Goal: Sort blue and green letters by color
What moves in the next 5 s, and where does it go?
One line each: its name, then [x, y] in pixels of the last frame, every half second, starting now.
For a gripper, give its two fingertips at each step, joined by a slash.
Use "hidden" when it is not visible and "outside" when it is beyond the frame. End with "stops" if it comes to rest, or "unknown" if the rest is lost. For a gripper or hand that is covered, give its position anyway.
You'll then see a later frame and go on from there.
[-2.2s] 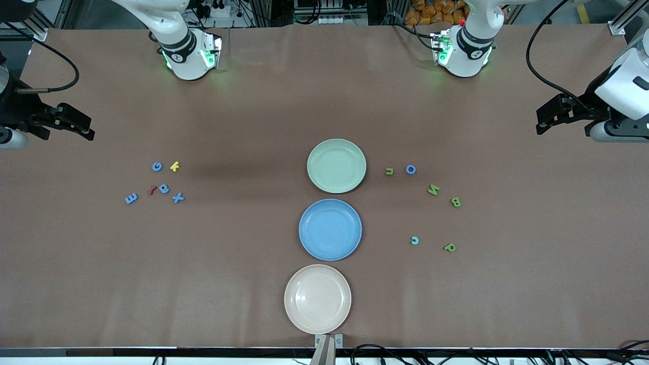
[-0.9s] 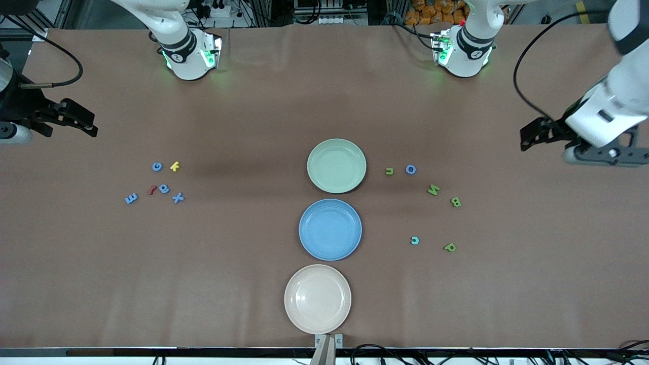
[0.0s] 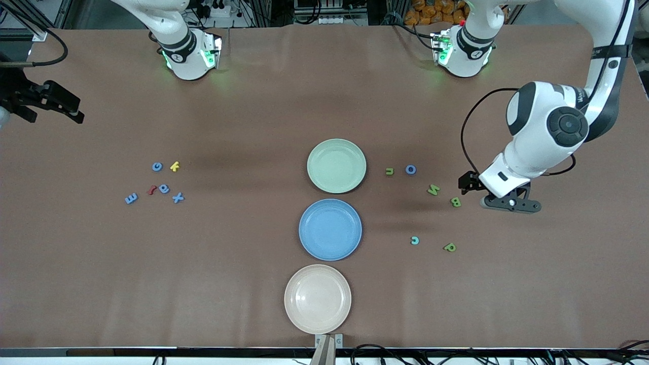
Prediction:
robot's left gripper: [464, 193]/[495, 197] [456, 198]/[486, 212] [441, 205]/[465, 226] [440, 215]/[458, 239] [443, 220]/[458, 244] [440, 224]/[454, 248] [440, 227]/[454, 251] [440, 232]/[455, 256] [441, 234]/[455, 257] [450, 246]/[454, 254] [447, 247]/[451, 254]
robot's right gripper: [39, 119]/[82, 120] [36, 119]/[79, 120] [36, 118]/[79, 119] [33, 116]/[76, 117] [28, 117]/[71, 119] [41, 122]/[82, 124] [82, 151]/[116, 153] [119, 163]/[149, 163] [140, 175]/[167, 172] [153, 183]/[176, 178] [158, 188]/[179, 184]

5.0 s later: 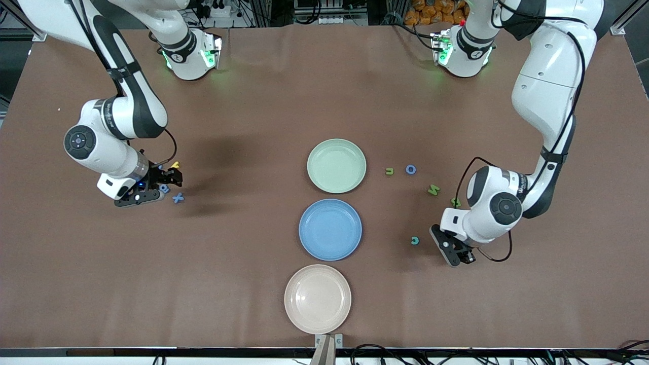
blue letter X: [177, 198] [177, 198] [177, 198] [177, 198] [177, 198] [177, 198] hidden hidden hidden hidden [249, 243]
robot's left gripper: [446, 246]/[450, 254] [430, 238]/[435, 245] [420, 228]/[427, 234] [407, 218]/[415, 221] [388, 204]/[397, 205] [356, 182]/[365, 182] [341, 167]/[349, 168] [333, 168]/[354, 166] [372, 203]/[402, 196] [415, 217]/[446, 207] [443, 198]/[473, 188]
robot's right gripper: [158, 188]/[179, 184] [160, 191]/[180, 187] [166, 195]/[185, 191] [166, 196]/[185, 192] [163, 197]/[180, 194] [163, 199]/[181, 196] [166, 200]/[184, 197] [171, 202]/[182, 200] [179, 210]/[189, 209] [204, 230]/[213, 231] [264, 251]/[272, 253]

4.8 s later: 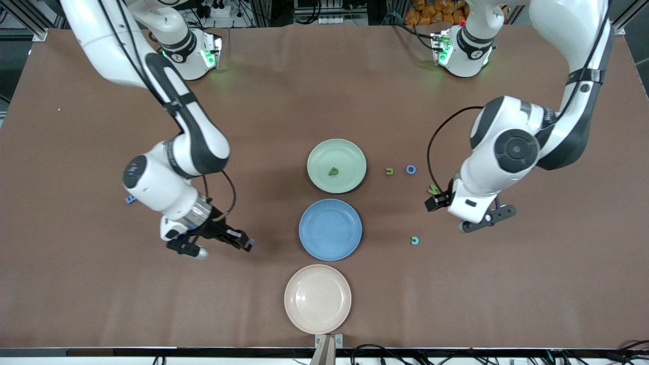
blue letter X: [249, 243] hidden hidden hidden hidden [323, 231] stops
robot's left gripper: [434, 207]/[463, 196] [448, 183]/[476, 174] [420, 172]/[447, 166] [373, 157]/[399, 154] [372, 161]/[397, 159] [374, 167]/[399, 165] [376, 171]/[402, 170] [376, 170]/[401, 170] [379, 172]/[394, 171] [381, 173]/[389, 172] [381, 182]/[388, 181]
robot's right gripper: [242, 247]/[250, 249] [296, 245]/[305, 246] [318, 229]/[327, 231] [298, 232]/[321, 240] [266, 227]/[291, 237] [214, 197]/[241, 210] [163, 167]/[192, 175] [136, 158]/[166, 162] [118, 160]/[146, 162] [119, 166]/[146, 167] [135, 170]/[158, 171]

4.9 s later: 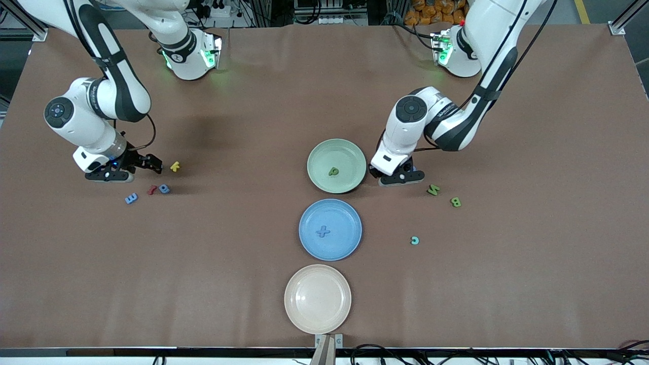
small green letter u: hidden [357, 172] [343, 165] [340, 173] stops
blue letter G: hidden [157, 166] [157, 166] [157, 166] [157, 166] [155, 177] [151, 193] hidden hidden hidden hidden
robot's left gripper: [381, 180]/[389, 179] [359, 176]/[367, 175] [337, 163]/[345, 162] [340, 167]/[366, 164] [377, 184]/[403, 176] [405, 181]/[431, 174] [427, 189]/[448, 175] [423, 191]/[437, 172] [420, 191]/[431, 172] [426, 197]/[437, 177] [429, 201]/[439, 181]
robot's right gripper: [134, 171]/[158, 171] [136, 167]/[153, 167] [143, 166]/[159, 166] [147, 167]/[162, 167] [150, 166]/[164, 166] [152, 167]/[161, 167] [137, 185]/[146, 185] [169, 211]/[178, 214] [232, 232]/[239, 238] [279, 249]/[284, 255] [309, 240]/[315, 246]

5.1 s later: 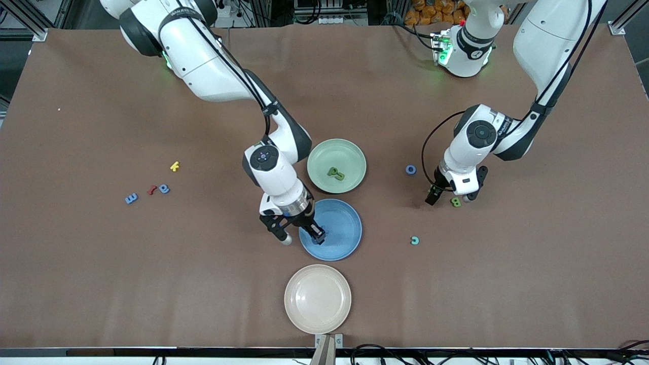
green letter N: [433, 190] [433, 190] [433, 190] [433, 193] [432, 196] [431, 200] [410, 195] [376, 183] [343, 159] [328, 143] [331, 155]
robot's left gripper: [428, 202]/[438, 182] [429, 204]/[439, 183] [429, 204]/[439, 184] [428, 203]/[437, 185] [430, 201]/[434, 193] [433, 204]/[436, 197] [416, 203]/[421, 196] [380, 188]/[386, 183] [339, 161]/[347, 157] [325, 143]/[333, 140] [326, 151]/[339, 146]
robot's right gripper: [314, 237]/[320, 243] [313, 234]/[326, 244] [286, 229]/[305, 247] [245, 201]/[265, 218] [188, 186]/[214, 196] [143, 182]/[171, 183] [135, 189]/[160, 181] [153, 189]/[169, 181] [159, 191]/[172, 182] [157, 193]/[169, 184] [155, 194]/[165, 187]

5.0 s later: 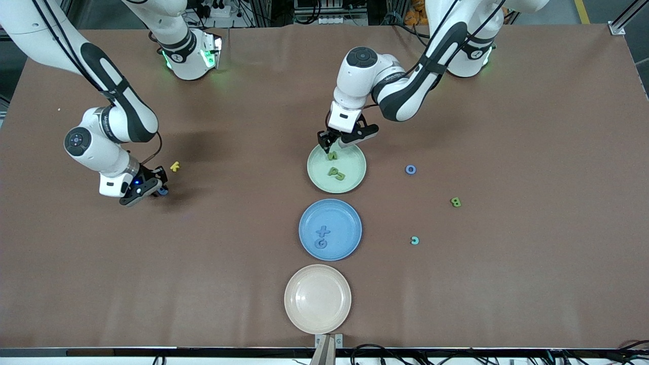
small blue letter g: [163, 191] [161, 195] [196, 205] [237, 216] [278, 228] [316, 218] stops
robot's left gripper: [326, 151]/[339, 146] [359, 175]/[380, 161] [434, 207]/[452, 188] [459, 197]/[481, 184] [456, 192]/[479, 184] [447, 195]/[470, 188] [447, 201]/[469, 193] [450, 203]/[473, 195] [451, 204]/[474, 197] [453, 205]/[460, 202] [453, 206]/[460, 203]
robot's right gripper: [155, 194]/[165, 188] [156, 195]/[163, 191] [173, 203]/[181, 201] [221, 211]/[229, 211] [272, 225]/[280, 226] [309, 219]/[316, 221] [308, 218]/[327, 223] [270, 215]/[296, 226] [225, 185]/[251, 196] [164, 178]/[191, 185] [123, 173]/[150, 176]

